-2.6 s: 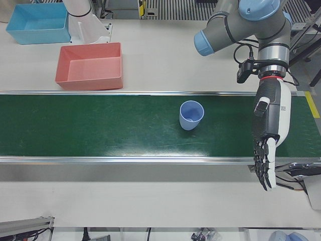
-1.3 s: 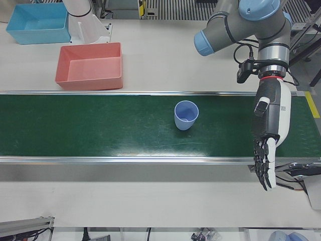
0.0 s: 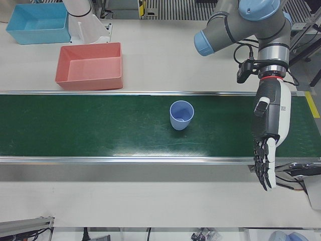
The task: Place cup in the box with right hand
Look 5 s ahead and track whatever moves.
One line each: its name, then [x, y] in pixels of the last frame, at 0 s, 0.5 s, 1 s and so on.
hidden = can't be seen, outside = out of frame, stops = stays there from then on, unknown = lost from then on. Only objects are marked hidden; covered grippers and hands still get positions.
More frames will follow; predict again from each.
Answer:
blue plastic cup: [182, 115] [180, 115] [178, 115] [177, 115] [175, 115] [174, 115] [172, 115] [170, 115] [169, 115] [167, 115] [165, 115]

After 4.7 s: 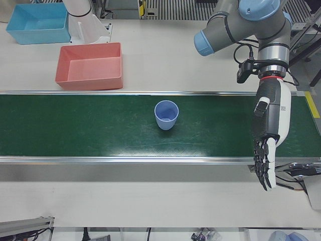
blue plastic cup: [167, 115] [164, 115] [162, 115] [161, 115] [159, 115] [157, 115] [155, 114] [154, 114] [152, 114] [150, 114] [148, 114]

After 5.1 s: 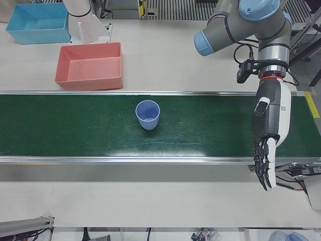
blue plastic cup: [147, 114] [146, 114] [144, 114] [142, 114] [141, 114] [139, 114] [137, 114] [135, 114] [134, 114] [132, 114] [130, 114]

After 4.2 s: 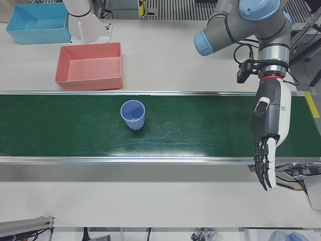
blue plastic cup: [133, 114] [131, 114] [129, 114] [127, 114] [125, 114] [123, 114] [122, 114] [120, 114] [118, 114] [116, 114] [114, 114]

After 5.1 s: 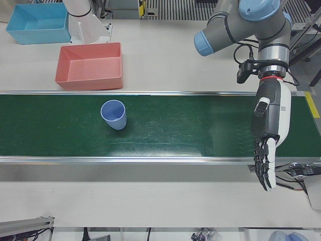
blue plastic cup: [114, 114] [112, 114] [110, 114] [109, 114] [107, 114] [105, 114] [103, 114] [101, 114] [99, 114] [98, 114] [96, 114]

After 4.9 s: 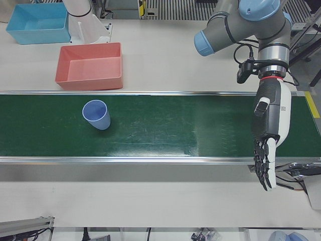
blue plastic cup: [96, 114] [95, 114] [93, 114] [92, 114] [90, 114] [88, 114] [87, 114] [85, 114] [83, 114] [82, 114] [80, 114]

